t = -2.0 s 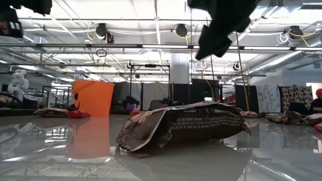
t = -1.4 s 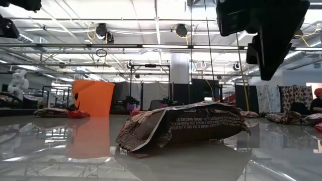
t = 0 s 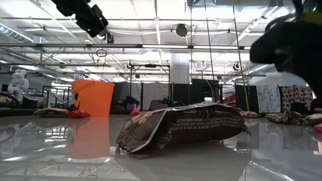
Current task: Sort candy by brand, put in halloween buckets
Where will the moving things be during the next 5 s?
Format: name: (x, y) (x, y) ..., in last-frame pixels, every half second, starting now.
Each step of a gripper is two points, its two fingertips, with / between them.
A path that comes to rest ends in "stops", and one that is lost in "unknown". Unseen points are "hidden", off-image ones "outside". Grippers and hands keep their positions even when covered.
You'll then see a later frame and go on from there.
red KitKat bar: (319, 127) (306, 120) (292, 114) (204, 61) (158, 32) (158, 34) (159, 34) (159, 33) (144, 30) hidden hidden
robot's left gripper: (103, 28)/(92, 16) (105, 30)/(95, 18) (105, 29)/(96, 17) (134, 29)/(132, 14) (148, 39)/(149, 24) (154, 34)/(156, 20) (157, 31)/(159, 17) (157, 25)/(157, 23) (138, 20)/(138, 17) outside outside
robot's right gripper: outside outside (292, 108)/(292, 108) (170, 31)/(170, 31) (158, 29)/(158, 29) (158, 31)/(158, 31) (158, 30)/(158, 30) (158, 29)/(158, 31) (158, 23)/(161, 31) (159, 33)/(164, 43) (159, 40)/(164, 48)

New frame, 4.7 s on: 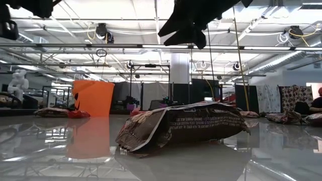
red KitKat bar: (78, 115) (78, 115) (78, 115) (79, 115) (80, 114) (80, 105) (32, 64) (43, 94) (60, 119) stops
robot's left gripper: outside outside (76, 54)/(70, 48) (77, 106)/(70, 106) (82, 117)/(74, 117) (80, 116)/(79, 116) (47, 46)/(47, 46) outside (24, 14)/(24, 14) (84, 67)/(83, 66) (93, 113)/(75, 108)
robot's right gripper: (159, 37)/(164, 45) (159, 40)/(164, 48) (160, 54)/(164, 65) (160, 73)/(168, 87) (164, 73)/(172, 88) (166, 76)/(174, 90) (164, 78)/(171, 90) (161, 71)/(165, 84) (165, 67)/(167, 82) (168, 65)/(171, 82) (183, 71)/(184, 87)

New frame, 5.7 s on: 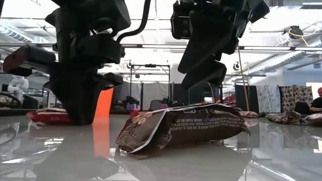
red KitKat bar: (60, 119) (58, 93) (56, 55) hidden hidden hidden hidden hidden hidden hidden hidden
red KitKat bar: (155, 115) (155, 115) (155, 115) (155, 115) (155, 115) (155, 115) (157, 113) (152, 98) (138, 74) (135, 67) (133, 65)
robot's left gripper: (88, 129)/(79, 130) (91, 96)/(91, 96) (26, 19)/(26, 19) outside (43, 22)/(26, 10) (105, 56)/(96, 51) (95, 60)/(85, 55) (97, 61)/(88, 56) (121, 50)/(117, 42) (133, 57)/(127, 45) (129, 71)/(123, 53)
robot's right gripper: (183, 72)/(184, 87) (181, 72)/(183, 87) (173, 73)/(175, 87) (171, 75)/(173, 87) (174, 75)/(175, 88) (206, 88)/(192, 97) (190, 130)/(178, 133) (179, 115)/(178, 115) (151, 77)/(151, 77) (147, 73)/(147, 73) (145, 70)/(145, 70)

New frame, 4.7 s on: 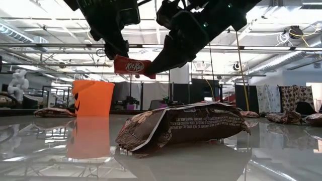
red KitKat bar: (135, 67) (132, 63) (131, 62) (124, 62) (69, 48) (10, 29) hidden hidden hidden hidden hidden
robot's left gripper: (131, 67)/(126, 51) (128, 72)/(123, 53) (124, 70)/(121, 57) (122, 66)/(121, 62) (62, 50)/(60, 46) outside outside outside (82, 27)/(76, 21) (146, 77)/(143, 75) (161, 104)/(158, 103)
robot's right gripper: (147, 73)/(147, 73) (144, 69)/(144, 69) (144, 69)/(144, 69) (143, 67)/(144, 70) (162, 87)/(162, 90) (168, 99)/(167, 99) (165, 98)/(164, 97) (174, 89)/(175, 93) (231, 90)/(228, 95) (255, 84)/(254, 93) (267, 77)/(267, 88)

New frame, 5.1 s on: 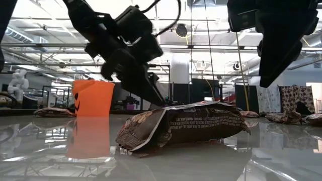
brown wrapped candy bar: hidden hidden hidden (157, 66) (106, 71) (93, 78) hidden hidden hidden hidden hidden
robot's left gripper: (165, 106)/(162, 105) (174, 127)/(173, 127) (171, 127)/(171, 127) (145, 61)/(145, 61) (98, 62)/(98, 62) (93, 69)/(93, 69) (122, 63)/(123, 62) (163, 74)/(165, 74) (175, 110)/(179, 113) (166, 117)/(167, 120) (163, 119)/(163, 120)
robot's right gripper: (264, 77)/(264, 87) (262, 77)/(262, 87) (255, 77)/(256, 86) (235, 73)/(240, 81) (214, 73)/(223, 79) (213, 73)/(222, 79) (216, 73)/(225, 81) (220, 72)/(232, 83) (224, 71)/(236, 82) (226, 72)/(237, 83) (223, 69)/(235, 82)

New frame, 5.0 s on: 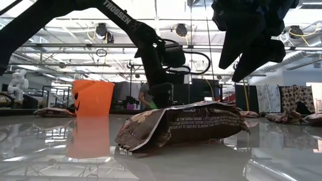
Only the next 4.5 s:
brown wrapped candy bar: hidden (144, 79) (112, 46) (96, 59) hidden hidden hidden hidden hidden hidden
robot's left gripper: (163, 119)/(163, 120) (135, 82)/(135, 82) (103, 45)/(104, 45) (86, 63)/(86, 63) (88, 65)/(89, 65) (98, 64)/(101, 61) (109, 58)/(111, 52) (114, 55)/(115, 48) stops
robot's right gripper: (223, 69)/(235, 82) (217, 69)/(227, 79) (209, 69)/(220, 78) (209, 69)/(220, 78) (214, 73)/(224, 83) (275, 94)/(293, 91) (289, 128)/(306, 123) (283, 123)/(285, 122) (280, 95)/(281, 95) (277, 109)/(291, 106)

